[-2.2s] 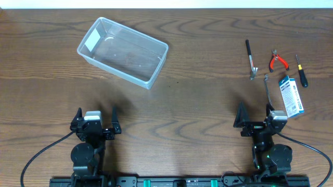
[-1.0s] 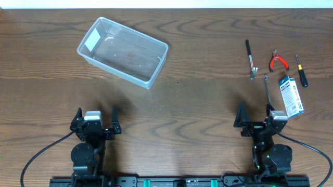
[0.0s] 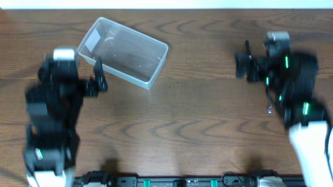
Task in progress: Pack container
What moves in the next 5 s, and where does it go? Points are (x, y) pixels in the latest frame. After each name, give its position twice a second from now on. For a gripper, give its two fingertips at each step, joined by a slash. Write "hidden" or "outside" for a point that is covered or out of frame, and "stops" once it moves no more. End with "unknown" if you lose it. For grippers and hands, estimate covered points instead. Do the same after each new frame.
clear plastic container: (123, 52) (123, 52) (123, 52) (123, 52) (123, 52) (120, 51) (117, 50) (117, 50) (117, 50) (116, 50) (113, 49)
robot's left gripper: (64, 56)/(100, 57) (86, 51)/(116, 52) (77, 53)/(101, 56) (69, 55)/(92, 62) (82, 55)/(103, 62) (86, 57)/(104, 63) (86, 58)/(104, 65) (87, 61)/(104, 67) (87, 62)/(105, 68) (86, 61)/(104, 67) (85, 59)/(103, 65)
robot's right gripper: (235, 52)/(264, 49) (226, 34)/(252, 31) (204, 39)/(221, 34) (178, 61)/(192, 55) (173, 51)/(185, 48) (165, 56)/(175, 53) (159, 57)/(180, 52) (158, 40)/(173, 39) (159, 42)/(172, 43) (158, 55)/(170, 55) (152, 54)/(168, 55)

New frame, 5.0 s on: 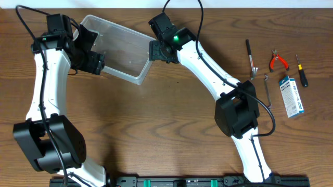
clear plastic container: (113, 49) (113, 49) (113, 49) (114, 50) (116, 55) (119, 61) (125, 61) (135, 57) (138, 57) stops
robot's left gripper: (85, 59)/(103, 65) (85, 61)/(103, 67) (85, 61)/(103, 67) (85, 61)/(103, 67) (85, 62)/(104, 68) (85, 62)/(104, 68) (85, 63)/(104, 68) (88, 54)/(103, 57) (95, 53)/(103, 54) (96, 58)/(104, 59) (95, 58)/(107, 58)
robot's right gripper: (152, 54)/(168, 55) (148, 51)/(164, 53) (148, 49)/(162, 52) (149, 53)/(161, 56) (153, 55)/(158, 56) (157, 56)/(158, 56) (160, 42)/(162, 42) (176, 43)/(177, 43) (178, 46)/(180, 46) (179, 49)/(183, 49) (174, 50)/(185, 50)

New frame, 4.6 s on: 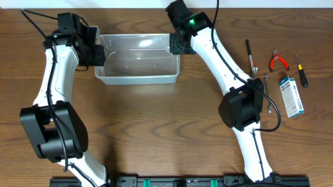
robot's left gripper: (95, 58)/(105, 58) (95, 59)/(107, 59) (97, 62)/(109, 62) (99, 62)/(107, 62) (102, 62)/(102, 62) (101, 60)/(101, 60) (100, 58)/(101, 58) (90, 58)/(112, 58) (98, 59)/(103, 59) (98, 61)/(102, 61) (100, 63)/(100, 63)
robot's right gripper: (177, 49)/(186, 49) (173, 51)/(183, 51) (176, 56)/(181, 55) (179, 59)/(179, 59) (179, 59)/(180, 59) (180, 59)/(180, 59) (179, 58)/(181, 58) (173, 59)/(191, 58) (173, 59)/(191, 58) (174, 59)/(191, 58) (177, 60)/(189, 59)

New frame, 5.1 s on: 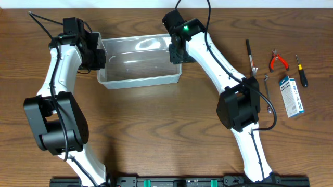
clear plastic container: (140, 61) (144, 61) (148, 60) (155, 59) (164, 58) (170, 59) (172, 64) stops
robot's left gripper: (100, 63)/(101, 63) (101, 63)/(102, 63) (105, 63)/(106, 63) (117, 62)/(117, 62) (128, 61)/(129, 61) (132, 61)/(138, 63) (129, 59)/(143, 63) (128, 48)/(142, 53) (111, 38)/(129, 43) (89, 32)/(110, 35) (44, 27)/(76, 27)
robot's right gripper: (180, 60)/(185, 59) (181, 60)/(181, 60) (183, 59)/(184, 59) (195, 58)/(195, 58) (206, 57)/(206, 57) (203, 58)/(221, 58) (201, 58)/(223, 59) (200, 55)/(222, 56) (209, 46)/(231, 47) (206, 45)/(229, 45) (201, 28)/(226, 25)

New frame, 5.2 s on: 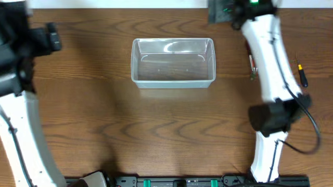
robot's left gripper: (10, 33)/(47, 28) outside/(34, 34) (33, 52)/(60, 45) (36, 53)/(63, 47) stops
robot's right gripper: (219, 7)/(248, 5) (267, 16)/(300, 19) (264, 39)/(292, 42) (254, 58)/(281, 60) (248, 69)/(271, 70) (246, 72)/(266, 72) (246, 70)/(264, 69) (243, 76)/(260, 75) (243, 76)/(260, 76) (245, 76)/(258, 76) (250, 77)/(252, 77)

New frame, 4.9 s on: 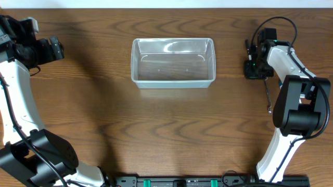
small black-handled hammer: (251, 60) (254, 50) (255, 21) (194, 21) (164, 40) (167, 63) (169, 66) (172, 64) stops
robot's right gripper: (250, 77)/(252, 77) (250, 76)/(252, 76) (255, 35)/(257, 35) (197, 23)/(198, 22) (180, 61)/(181, 59) (186, 79)/(187, 77) (188, 81)/(189, 79) (185, 79)/(193, 68) (190, 44)/(205, 34) (261, 36)/(286, 34) (266, 53)/(284, 54)

